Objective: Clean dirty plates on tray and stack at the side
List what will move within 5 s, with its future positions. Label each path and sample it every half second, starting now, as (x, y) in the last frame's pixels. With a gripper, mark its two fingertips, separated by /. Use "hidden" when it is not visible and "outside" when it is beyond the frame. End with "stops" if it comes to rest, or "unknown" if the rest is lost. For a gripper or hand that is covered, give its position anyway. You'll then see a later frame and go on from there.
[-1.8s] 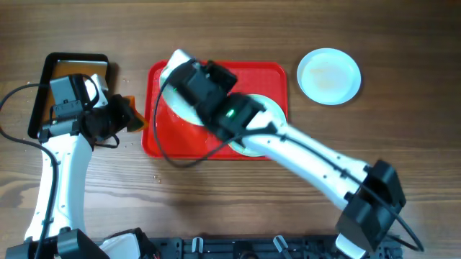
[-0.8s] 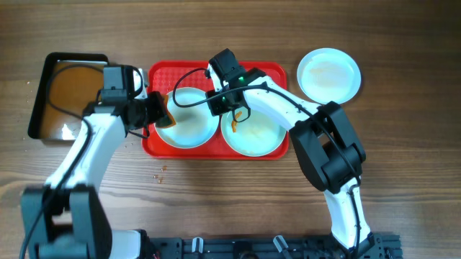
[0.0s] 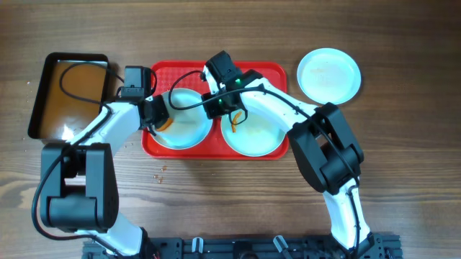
pale mint plate: (181, 119) (186, 119) (185, 119) (186, 119) (189, 120) (198, 70) (207, 61) (258, 68) (310, 74) (331, 77) (331, 77)
orange and green sponge: (162, 117) hidden hidden (153, 117) (126, 108) (132, 115) stops
robot's left gripper: (154, 113)/(154, 113) (134, 102)/(134, 102) (163, 115)/(164, 115) (145, 111)/(145, 111) (123, 105)/(124, 105) (126, 112)/(126, 112) stops
robot's right gripper: (210, 110)/(210, 110) (214, 109)/(214, 108) (214, 109)/(214, 108) (214, 109)/(214, 109) (216, 105)/(217, 105) (208, 46)/(208, 46) (208, 40)/(208, 40) (317, 34)/(318, 34) (360, 74)/(362, 75) (308, 81)/(320, 89) (279, 123)/(293, 126)

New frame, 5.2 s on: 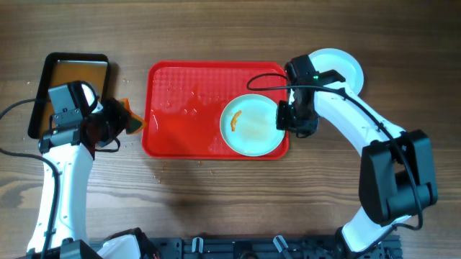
pale mint plate: (254, 125) (254, 125) (247, 124) (230, 121) (217, 123) (210, 123) stops
orange and green sponge: (132, 116) (132, 116) (132, 116) (132, 116) (149, 114) (172, 115) (192, 120) (196, 120) (209, 122) hidden hidden
robot's left gripper: (127, 114)/(127, 114) (127, 114)/(127, 114) (127, 114)/(127, 114) (127, 114)/(127, 114) (128, 114)/(128, 114) (185, 114)/(185, 114) (192, 118)/(192, 118) (192, 116)/(192, 116) (215, 118)/(215, 118) (176, 117)/(176, 117) (205, 107)/(205, 107)
robot's right gripper: (280, 128)/(291, 130) (279, 129)/(287, 131) (266, 130)/(273, 131) (251, 123)/(260, 124) (253, 121)/(254, 121) (240, 118)/(241, 118) (239, 115)/(245, 114) (240, 115)/(241, 115) stops

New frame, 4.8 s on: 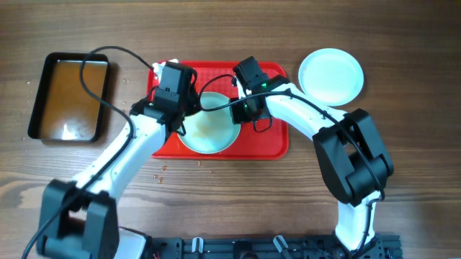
orange and green sponge: hidden (201, 117) hidden (187, 124) (175, 97) (200, 127) hidden (192, 125) (170, 108) (180, 113) (194, 126)
robot's left gripper: (185, 95)/(185, 95) (198, 112)/(198, 112) (176, 104)/(176, 104) (183, 123)/(183, 123) (176, 106)/(176, 106) (197, 122)/(198, 122) (169, 114)/(169, 114) (197, 110)/(198, 110) (166, 110)/(166, 110) (194, 108)/(194, 108) (191, 120)/(202, 117)

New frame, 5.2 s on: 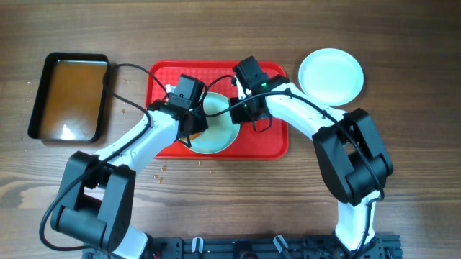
pale mint plate: (208, 123) (208, 123) (208, 123) (208, 123) (208, 122) (213, 116) (248, 64) (257, 48) (282, 49) (328, 64) (331, 76)
orange and green sponge: (193, 127) (193, 127) (199, 125) hidden hidden (136, 98) (172, 108) (181, 113) (182, 114) (182, 114) (174, 99)
robot's left gripper: (188, 125)/(198, 122) (184, 118)/(194, 116) (196, 120)/(196, 120) (180, 112)/(180, 112) (189, 93)/(189, 93) (126, 107)/(126, 107) (168, 108)/(168, 108) (179, 115)/(179, 115) (179, 114)/(179, 114) (179, 115)/(179, 115) (174, 101)/(174, 101)
robot's right gripper: (238, 117)/(238, 117) (238, 117)/(238, 117) (238, 117)/(238, 117) (238, 117)/(238, 117) (238, 116)/(238, 116) (243, 118)/(243, 118) (282, 44)/(282, 44) (267, 28)/(267, 28) (311, 43)/(312, 43) (362, 75)/(363, 75) (286, 85)/(302, 92)

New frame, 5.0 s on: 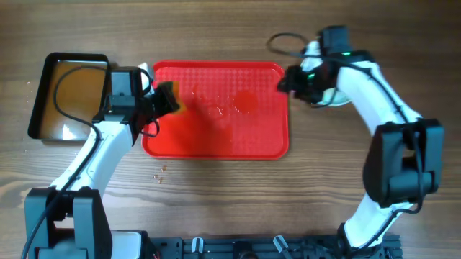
orange and green sponge: (174, 98) (81, 124) (78, 123) (74, 121) (69, 120) stops
robot's left gripper: (172, 98)/(172, 98) (63, 110)/(64, 108) (53, 94)/(74, 68) (84, 127)/(102, 99) (84, 127)/(102, 99) (85, 127)/(102, 100) (85, 127)/(102, 100) (85, 127)/(102, 100) (129, 142)/(158, 135) (140, 143)/(172, 144) (118, 135)/(153, 133)
robot's right gripper: (278, 88)/(294, 94) (199, 128)/(220, 123) (208, 129)/(240, 118) (254, 146)/(292, 132) (244, 114)/(281, 97) (310, 129)/(345, 123) (325, 133)/(363, 130) stops

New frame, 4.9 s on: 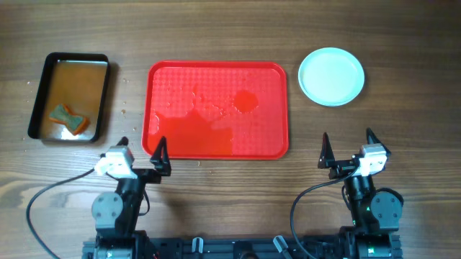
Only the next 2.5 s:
robot's left gripper: (128, 138)/(162, 138) (116, 139)/(152, 135) stops

